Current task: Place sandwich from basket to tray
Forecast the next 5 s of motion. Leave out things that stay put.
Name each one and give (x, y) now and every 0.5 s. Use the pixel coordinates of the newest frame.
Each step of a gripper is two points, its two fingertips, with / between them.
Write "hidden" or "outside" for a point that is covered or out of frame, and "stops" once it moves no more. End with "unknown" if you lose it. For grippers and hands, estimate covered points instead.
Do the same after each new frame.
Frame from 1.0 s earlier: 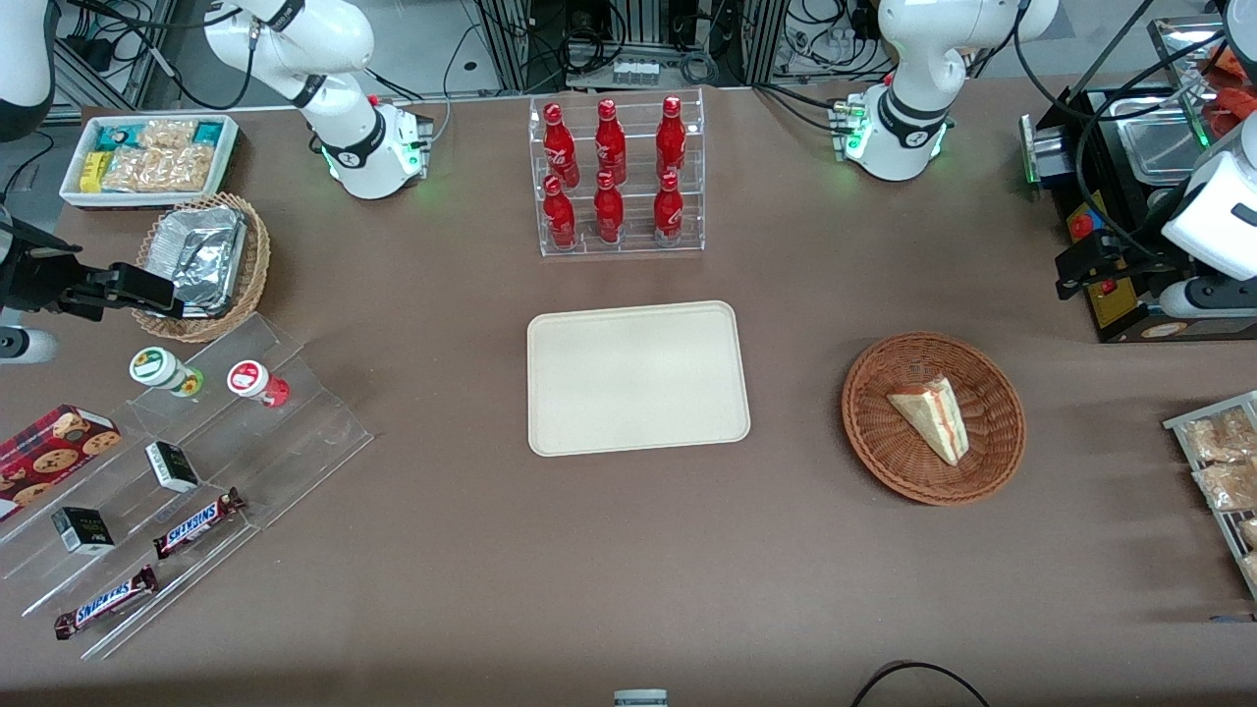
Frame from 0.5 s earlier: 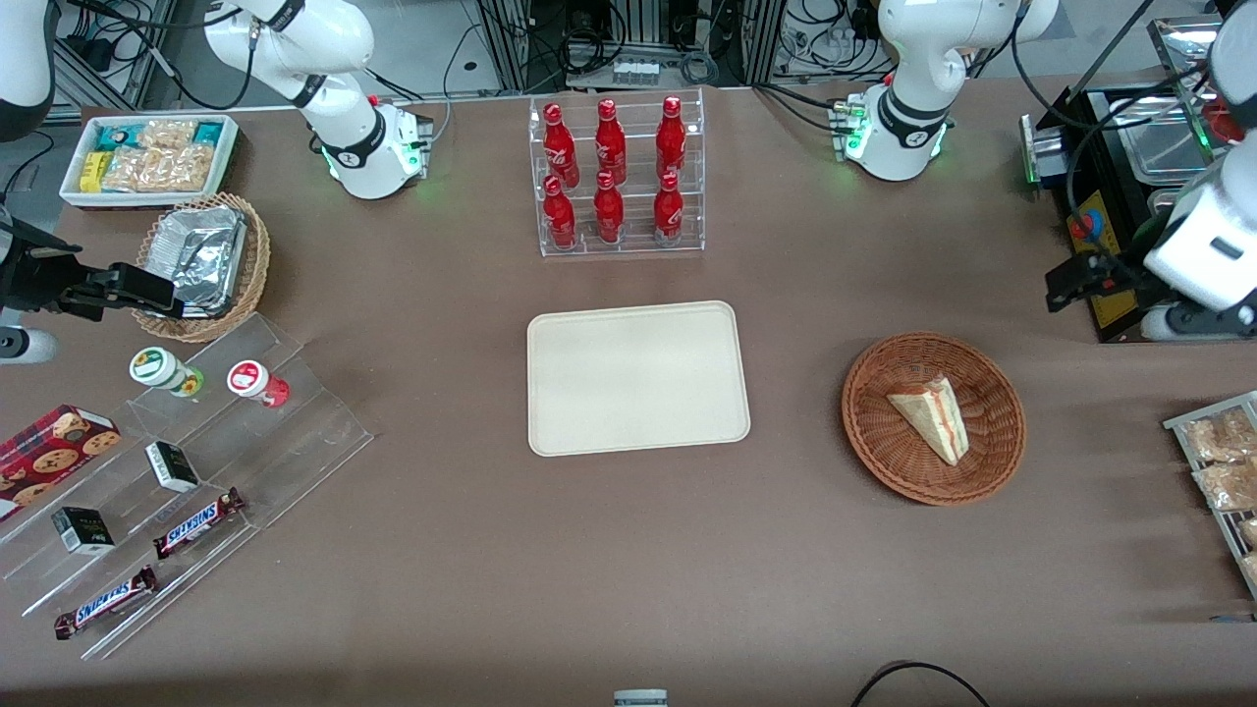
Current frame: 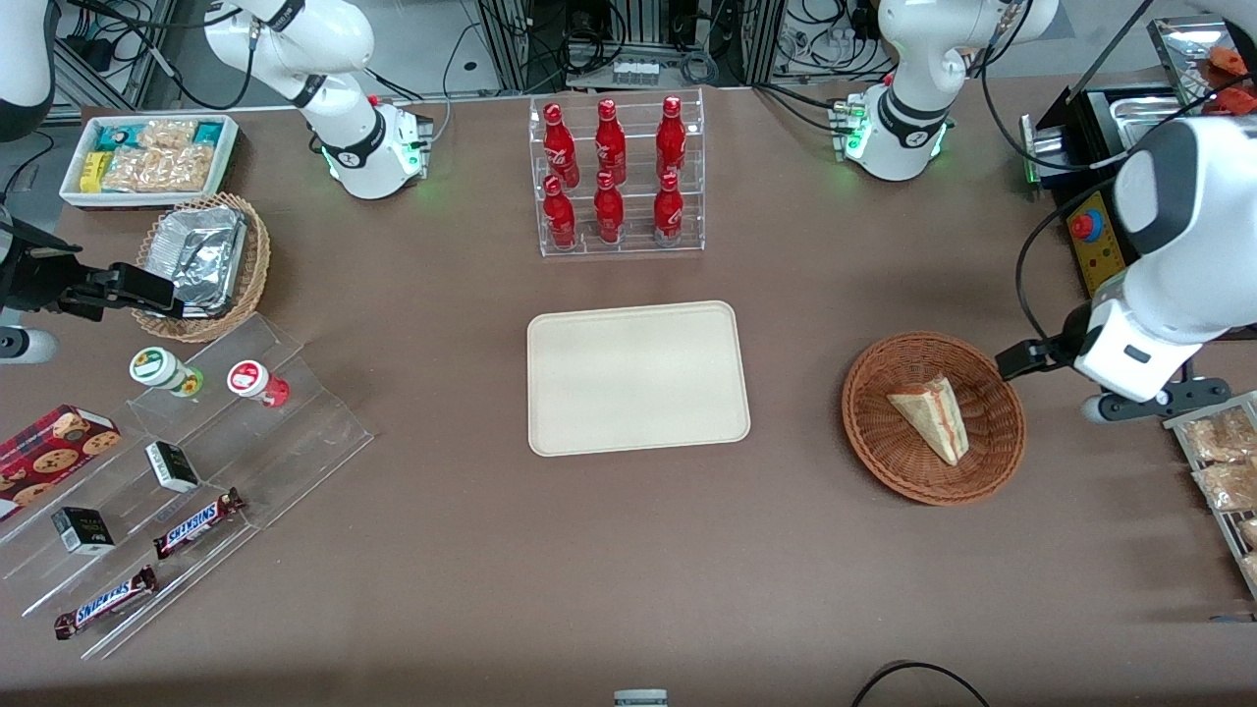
triangular sandwich: (935, 416) (935, 416) (935, 416) (935, 416) (935, 416) (935, 421) (941, 426) (872, 407) (759, 393) (683, 375) (649, 362)
gripper: (1005, 375)/(1072, 362) (964, 402)/(1014, 376) (943, 405)/(987, 377) (924, 408)/(968, 381) (916, 407)/(958, 380) (924, 401)/(942, 390) (936, 403)/(945, 397) (878, 372)/(887, 369) (753, 352)/(763, 350) (678, 342)/(687, 341) (643, 333)/(651, 333)

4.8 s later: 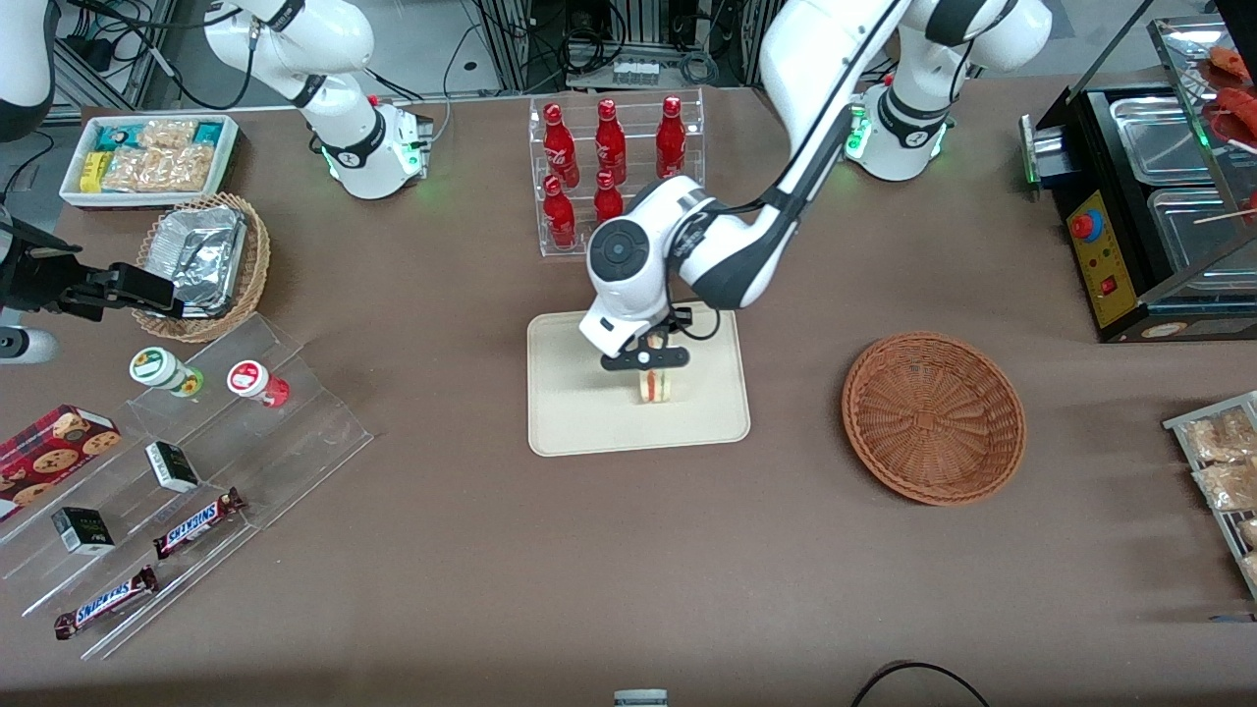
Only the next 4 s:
gripper: (653, 336)/(660, 336) (638, 331)/(645, 330) (633, 333)/(646, 331) (607, 339)/(658, 333) (683, 336)/(747, 324) (827, 342)/(897, 331) (975, 303)/(1051, 294) (1048, 297)/(1125, 288) (1045, 305)/(1124, 298)

